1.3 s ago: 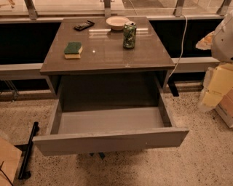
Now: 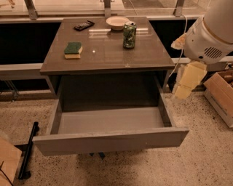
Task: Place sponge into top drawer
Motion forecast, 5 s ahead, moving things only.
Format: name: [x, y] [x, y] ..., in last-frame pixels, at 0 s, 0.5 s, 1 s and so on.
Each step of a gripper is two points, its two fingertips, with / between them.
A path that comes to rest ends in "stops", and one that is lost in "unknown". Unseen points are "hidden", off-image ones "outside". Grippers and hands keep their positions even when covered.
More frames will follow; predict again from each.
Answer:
robot gripper with yellow fingers: [176, 101]/[173, 45] [159, 101]/[164, 51] [135, 89]/[148, 47] [116, 76]/[130, 40] [107, 73]/[124, 40] [101, 73]/[120, 43] [86, 67]/[106, 43] [74, 62]/[94, 41] [71, 60]/[90, 40] [70, 60]/[87, 40] [68, 58]/[84, 40]

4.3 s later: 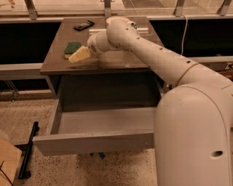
green and yellow sponge: [74, 50] [74, 50] [74, 50] [74, 50] [74, 49] [83, 47] [90, 54] [94, 73] [94, 103] [96, 112] [101, 113]
robot gripper with yellow fingers: [71, 60]/[88, 40] [69, 58]/[85, 40] [67, 56]/[82, 40] [66, 55]/[80, 41] [67, 56]/[76, 44] [76, 53]/[84, 40] [83, 62]/[92, 47] [88, 83]/[96, 65] [90, 112]/[97, 94] [91, 121]/[99, 105] [95, 120]/[102, 106]

